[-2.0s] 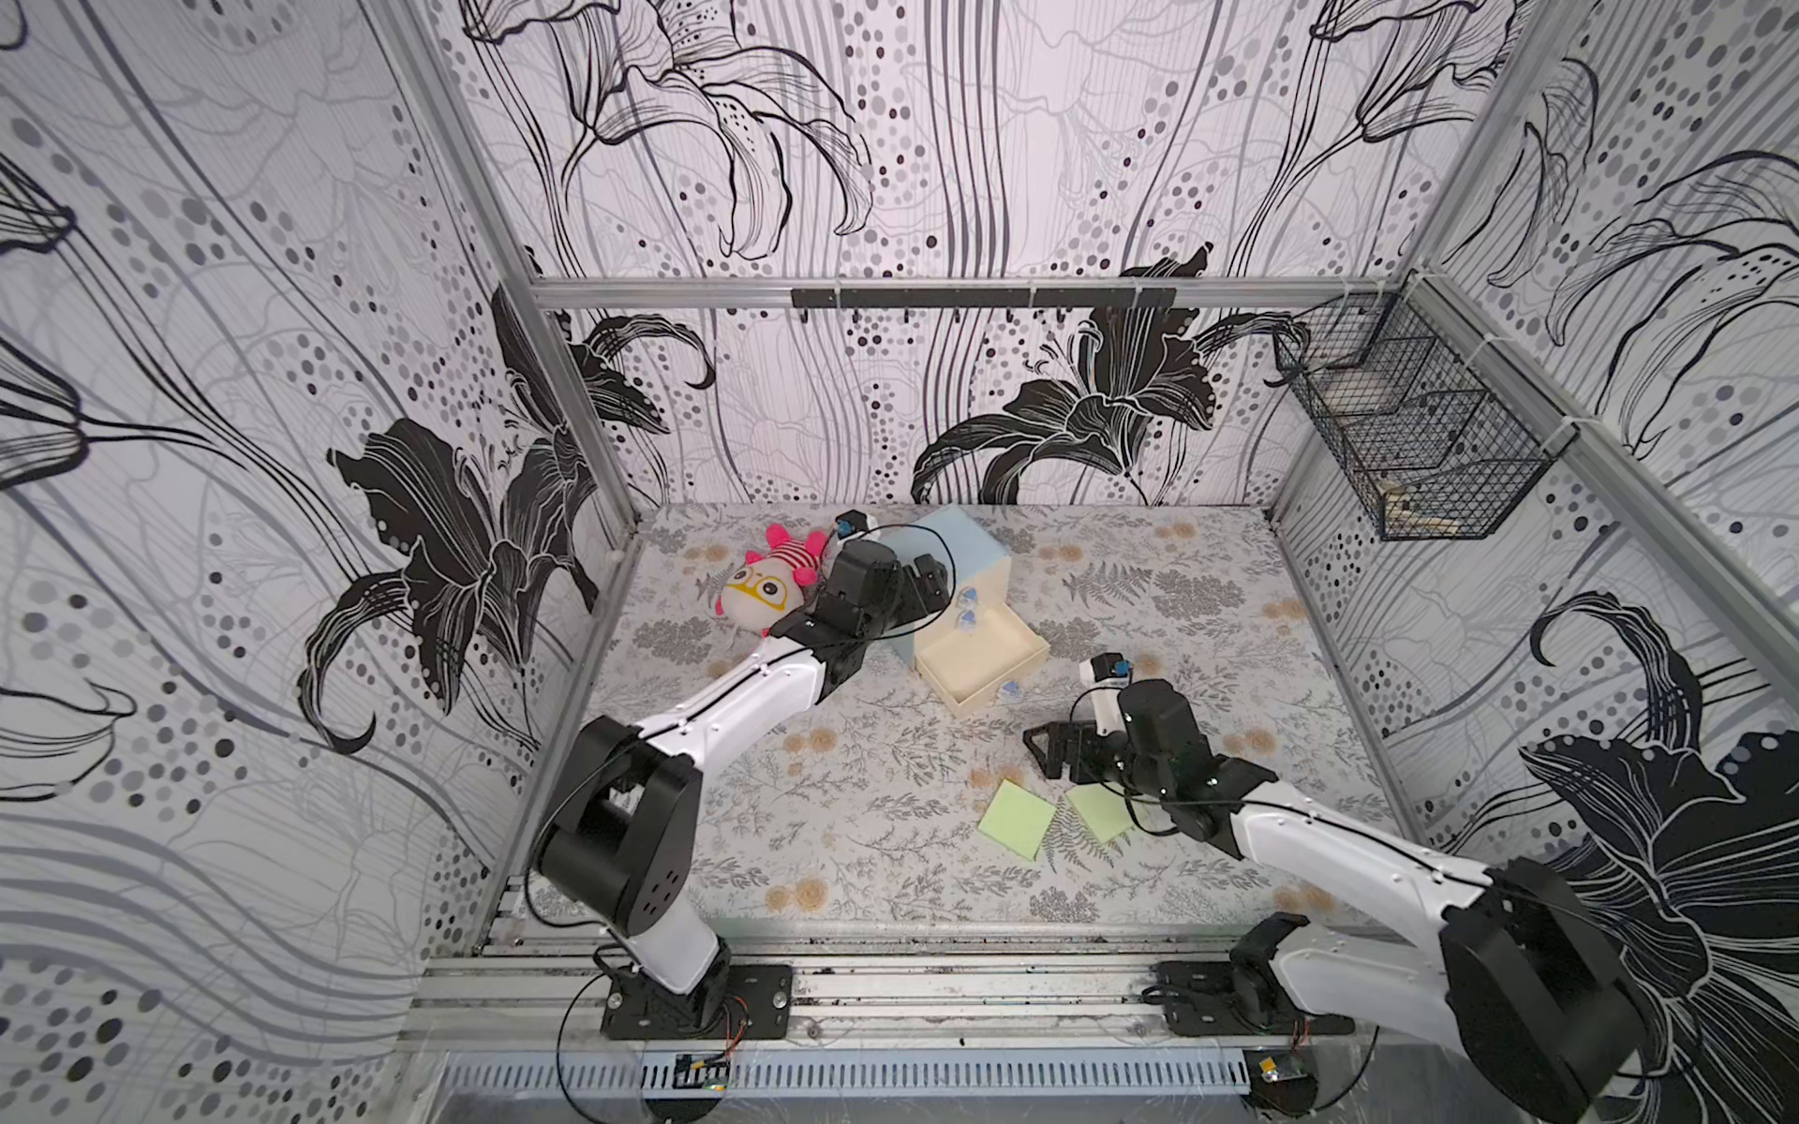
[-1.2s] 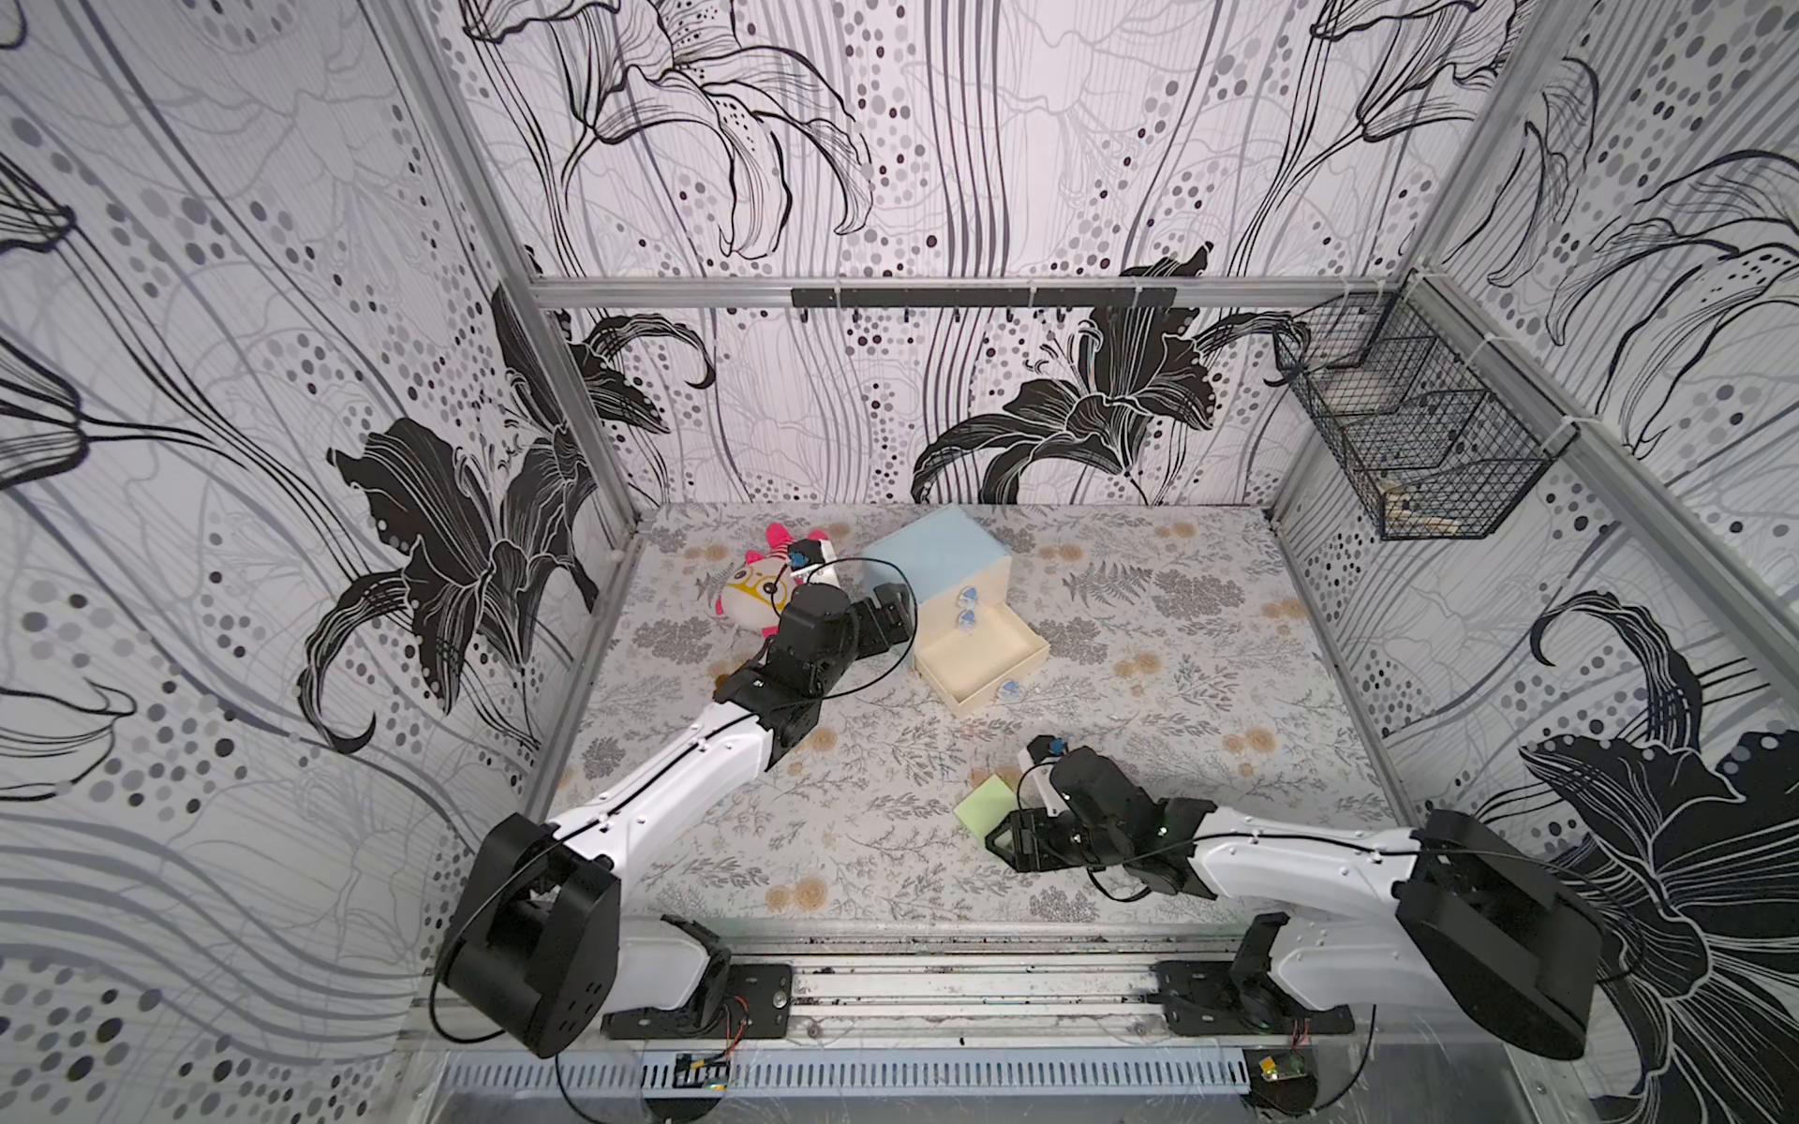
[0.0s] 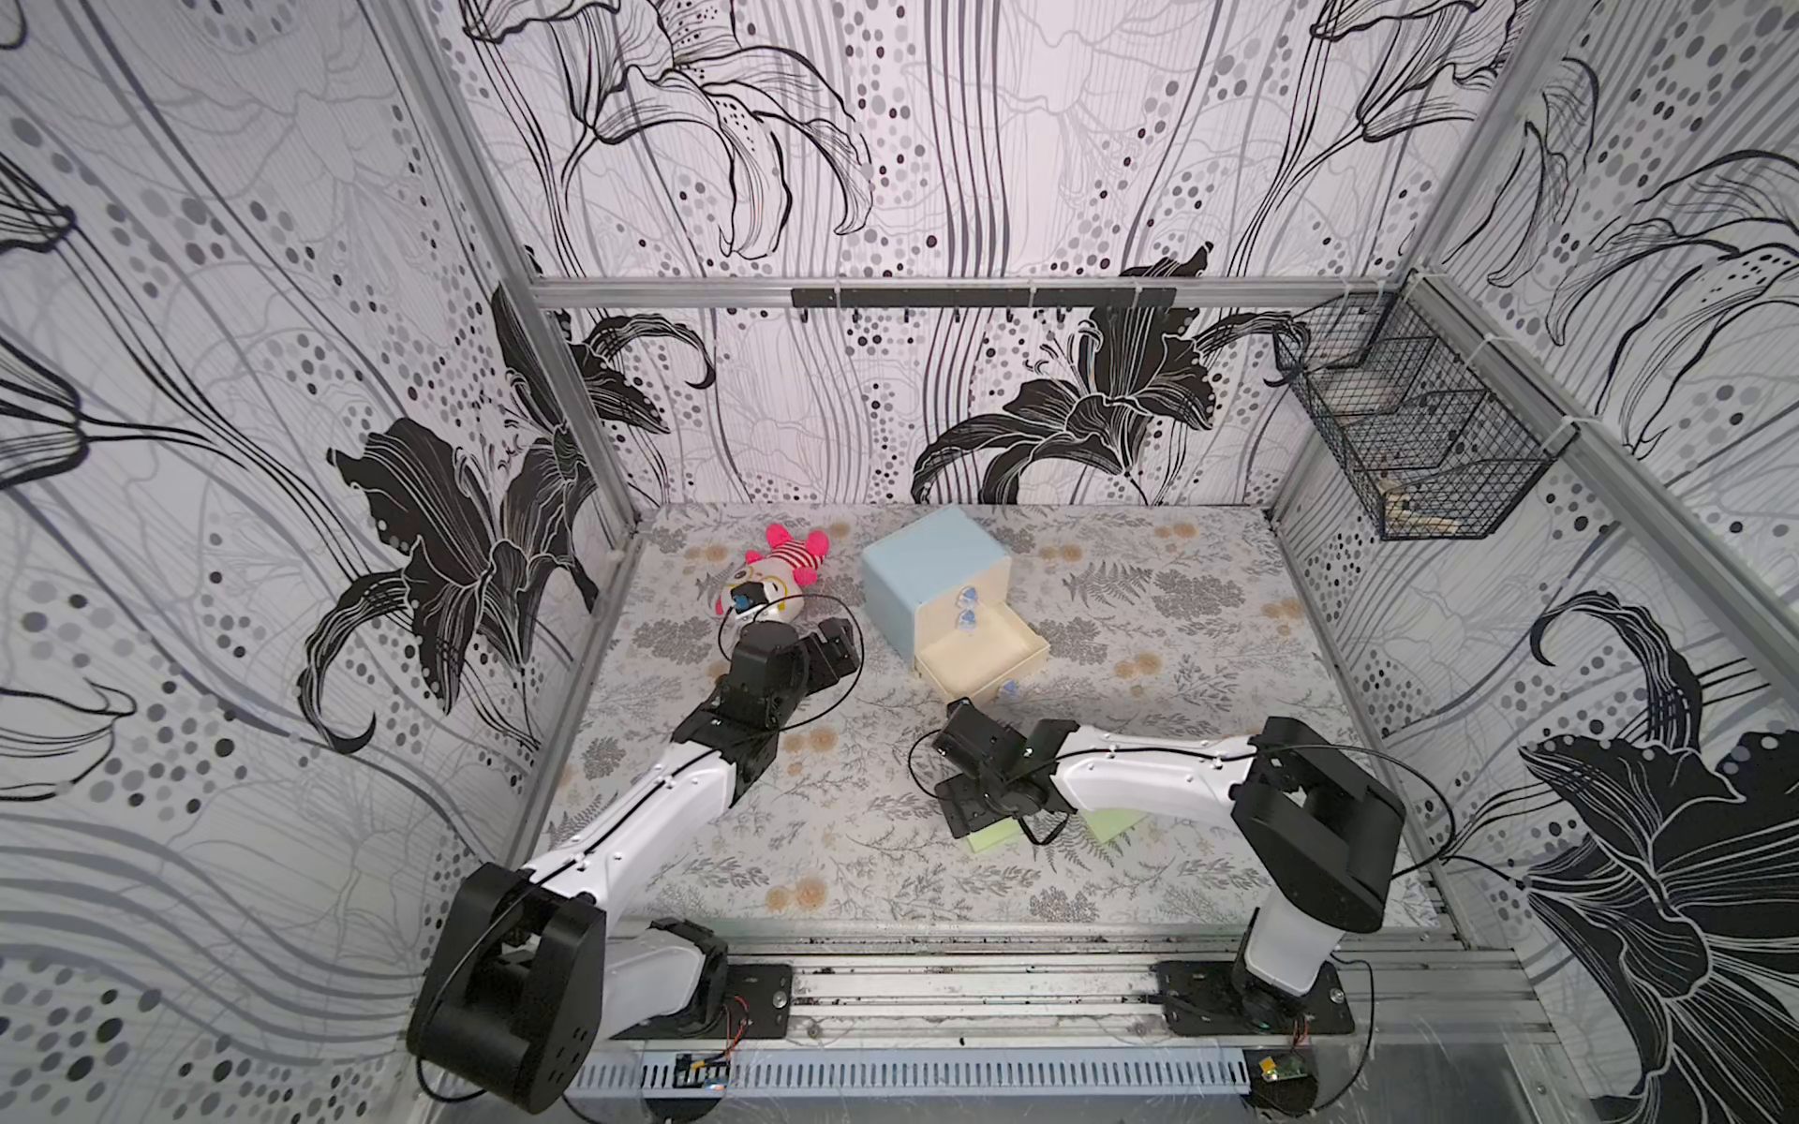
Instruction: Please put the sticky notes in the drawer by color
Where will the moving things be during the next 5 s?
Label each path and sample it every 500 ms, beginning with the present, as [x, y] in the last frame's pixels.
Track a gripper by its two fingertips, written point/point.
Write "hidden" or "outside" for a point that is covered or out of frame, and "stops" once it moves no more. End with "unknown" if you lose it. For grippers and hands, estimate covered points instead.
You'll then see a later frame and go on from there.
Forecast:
green sticky note pad: [989, 818] [989, 818] [989, 818] [989, 818] [974, 755] [959, 666] [952, 656] [952, 661] stops
robot's left gripper: [789, 650]/[846, 627] [795, 652]/[851, 629] [800, 654]/[855, 632] [801, 654]/[857, 631] [801, 654]/[856, 631] [798, 655]/[854, 632] [797, 655]/[852, 632] [796, 660]/[851, 636] [796, 661]/[851, 638] [809, 656]/[863, 635] [839, 662]/[891, 651]
robot's right gripper: [950, 811]/[1006, 786] [952, 817]/[1008, 788] [953, 815]/[1005, 788] [953, 813]/[1003, 788] [941, 749]/[991, 725] [940, 659]/[984, 628] [934, 655]/[975, 624] [930, 663]/[972, 631] [937, 654]/[989, 621] [998, 686]/[1059, 674] [1074, 794]/[1144, 806]

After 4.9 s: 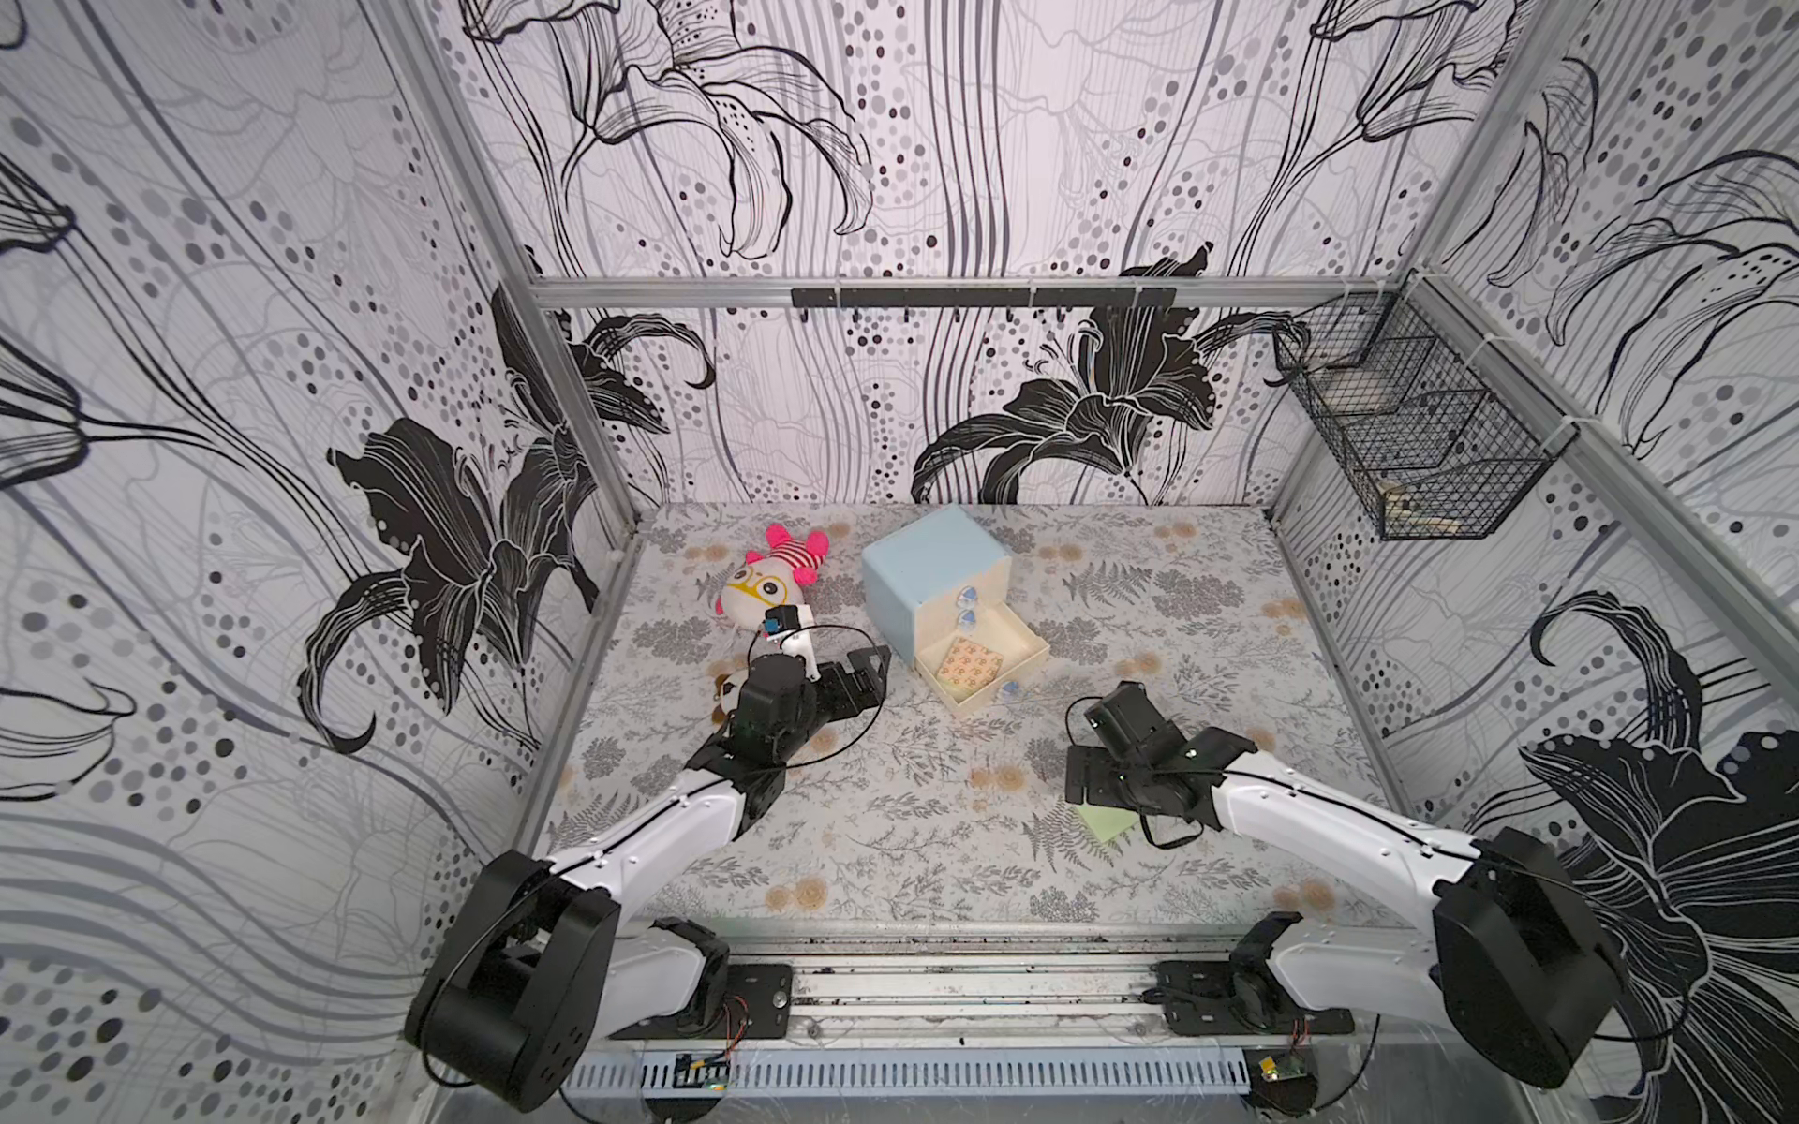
green sticky note pad: [1105, 806] hidden hidden hidden [1056, 797] [1031, 792] stops
robot's right gripper: [1068, 780]/[1138, 789] [1065, 803]/[1133, 817] [1031, 816]/[1098, 823] [1038, 781]/[1109, 790] [1021, 789]/[1087, 803] [999, 782]/[1068, 786] [999, 777]/[1065, 778] [979, 766]/[1044, 758] [981, 776]/[1043, 760] stops

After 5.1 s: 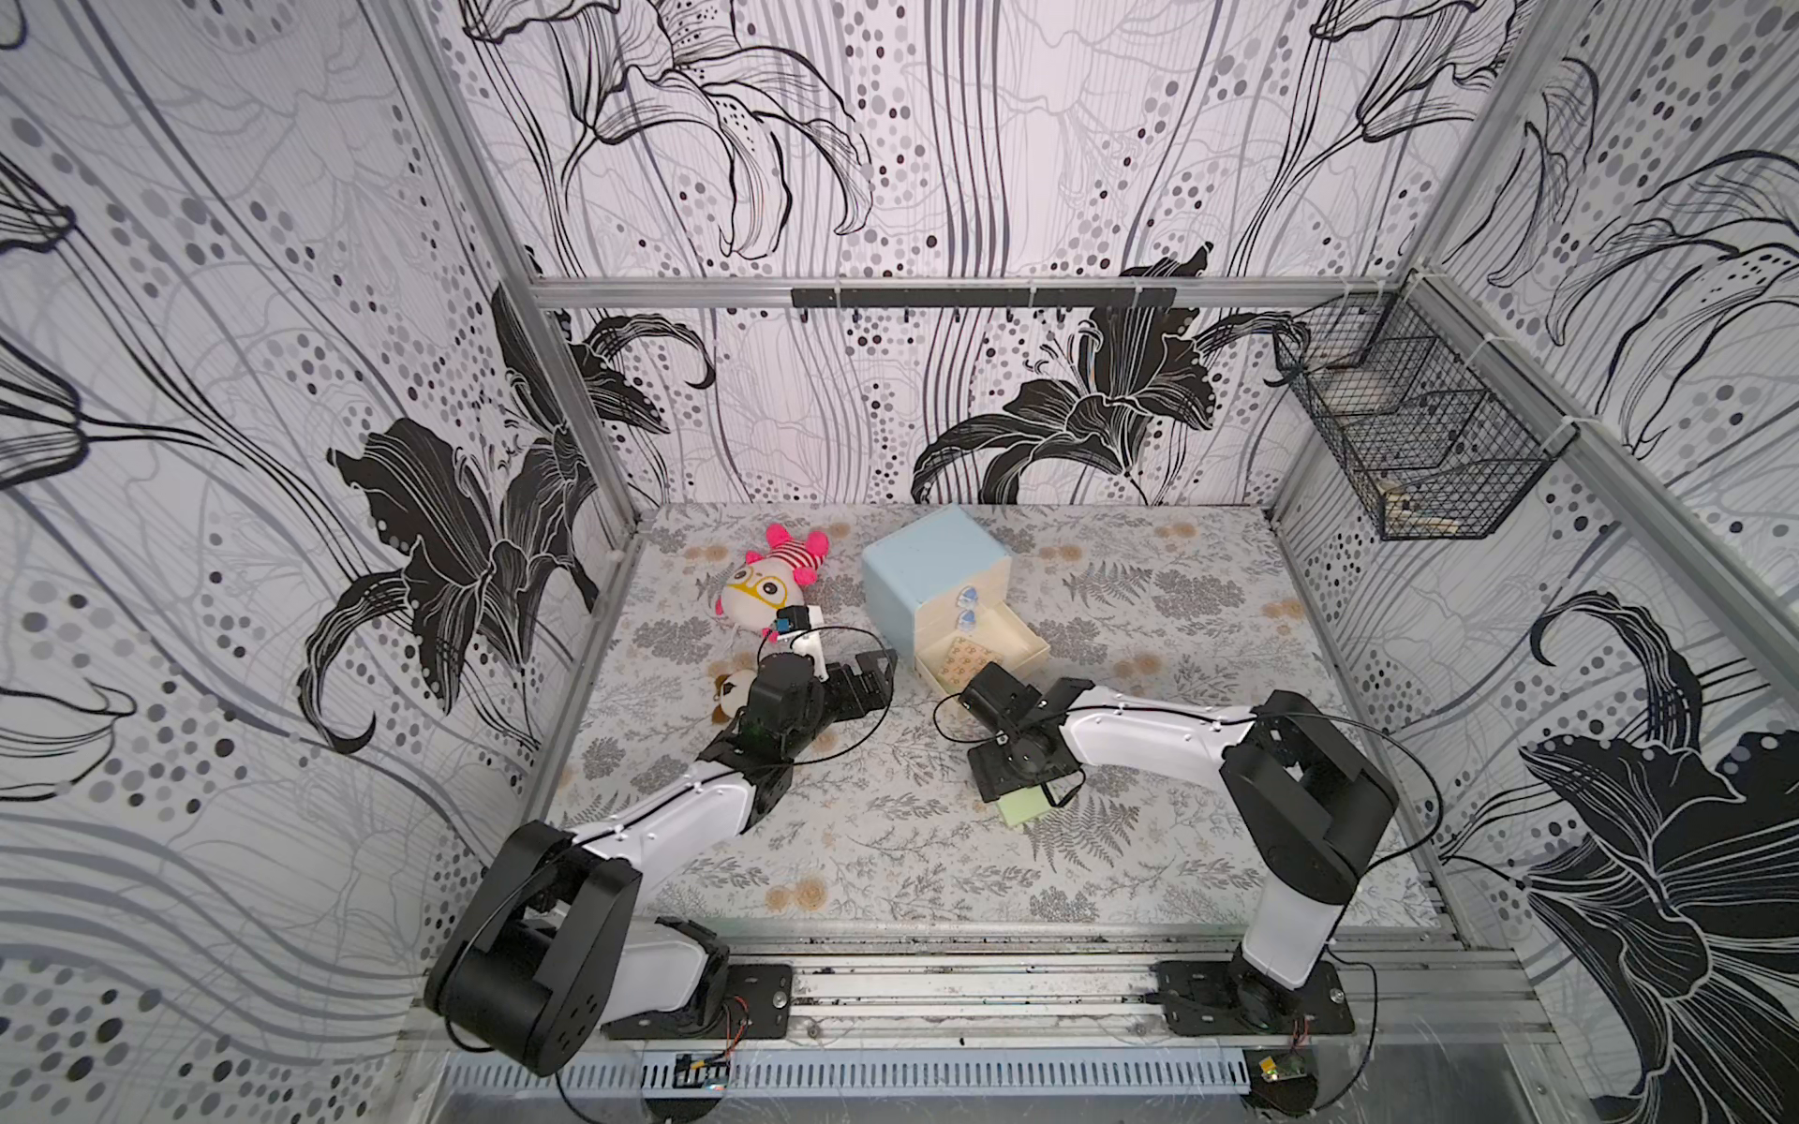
green sticky note pad: [1023, 795] [1029, 798] [1029, 781] [1032, 702] [1003, 643] [997, 645] stops
robot's left gripper: [841, 666]/[894, 656] [841, 666]/[894, 656] [841, 666]/[893, 656] [837, 664]/[891, 654] [833, 665]/[887, 653] [832, 667]/[886, 655] [833, 669]/[887, 658] [833, 666]/[887, 655] [844, 534]/[902, 521] [881, 502]/[938, 509] [889, 515]/[928, 524]
robot's right gripper: [988, 784]/[1041, 766] [993, 786]/[1046, 767] [996, 762]/[1051, 745] [998, 684]/[1053, 671] [975, 618]/[1027, 606] [970, 618]/[1021, 605] [964, 630]/[1023, 615] [987, 660]/[1045, 648] [1017, 717]/[1061, 714] [1007, 720]/[1041, 721] [1007, 712]/[1023, 712]

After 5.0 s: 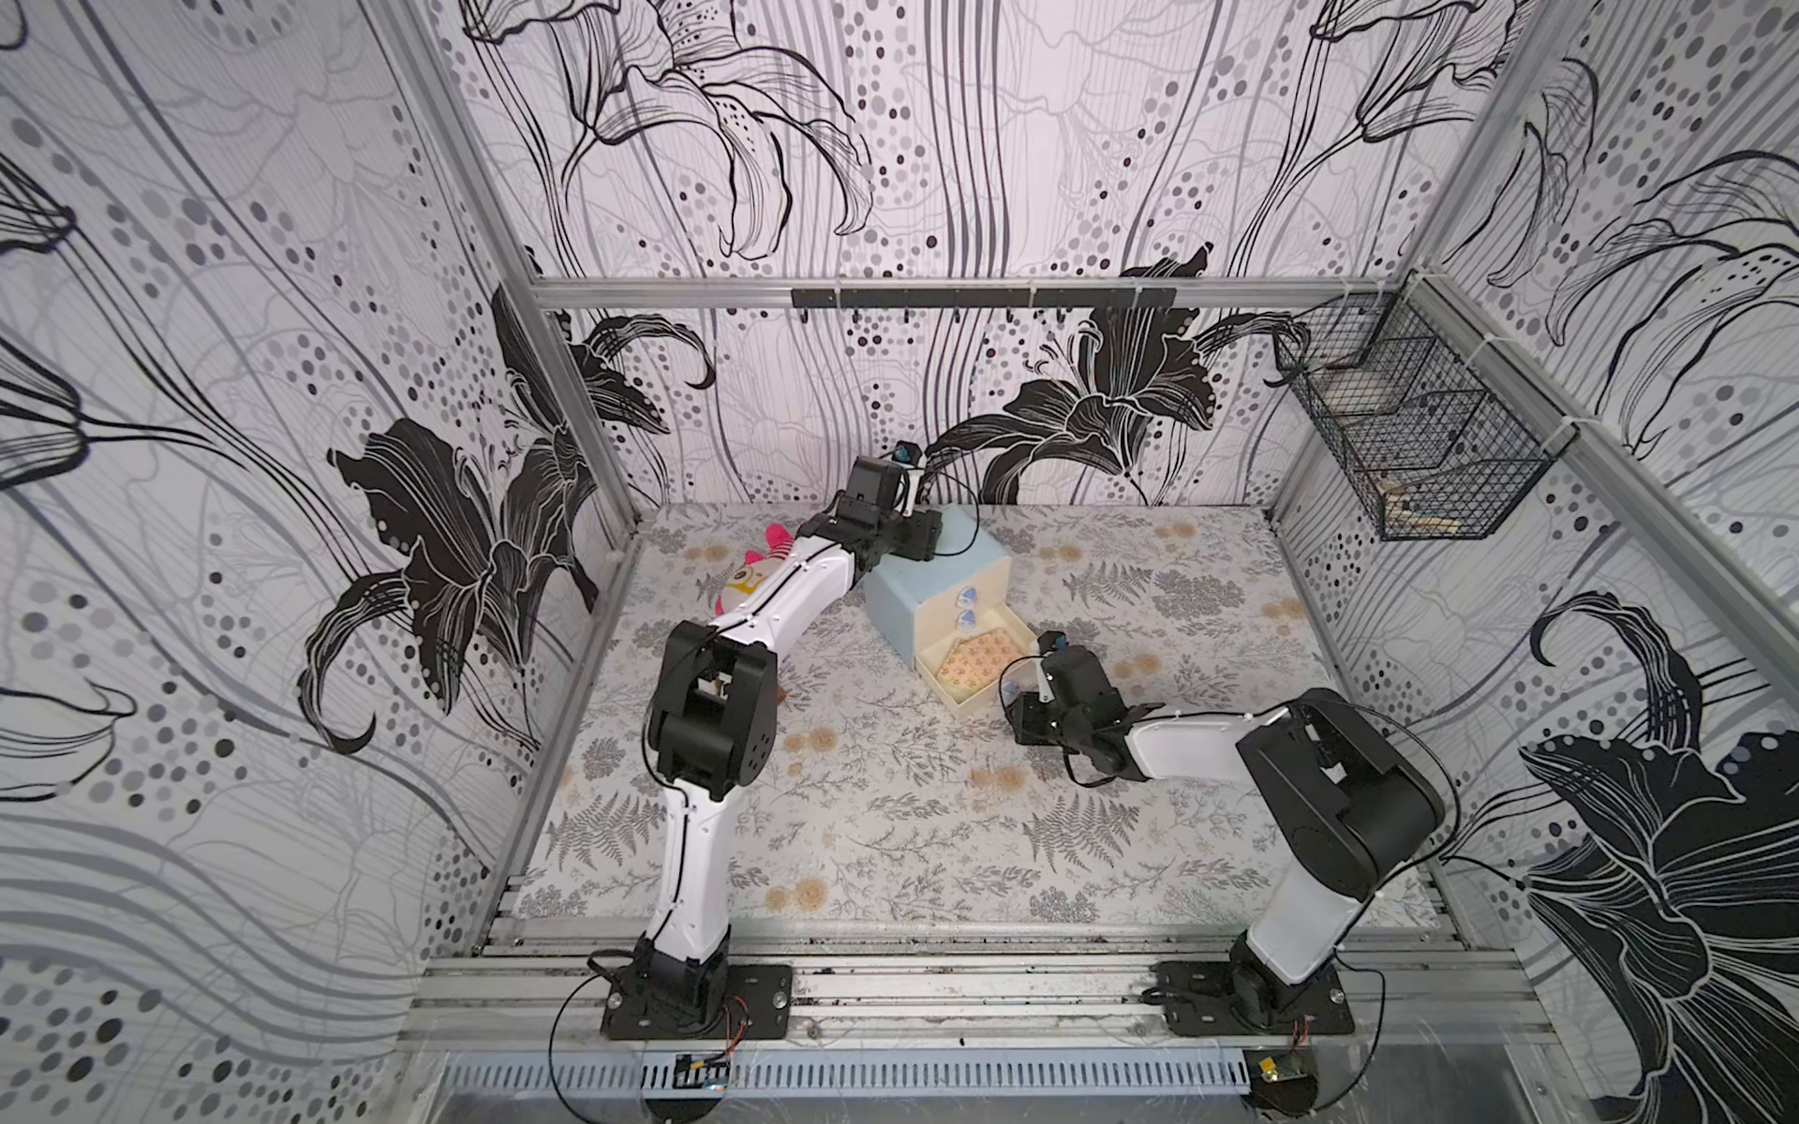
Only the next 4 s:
cream drawer with blue knob: [981, 658] [967, 649] [947, 624] stops
robot's left gripper: [889, 515]/[928, 524] [899, 516]/[935, 527] [902, 515]/[938, 527] [902, 514]/[939, 526] [875, 448]/[938, 461] [773, 592]/[843, 596] [703, 676]/[774, 663] [692, 668]/[759, 655] [696, 661]/[763, 651]
robot's right gripper: [1007, 712]/[1023, 712] [989, 680]/[1002, 680] [962, 653]/[974, 653] [966, 656]/[984, 657] [1034, 647]/[1098, 642] [1141, 646]/[1217, 650] [1184, 674]/[1255, 684] [1172, 668]/[1241, 673] [1171, 668]/[1240, 672]

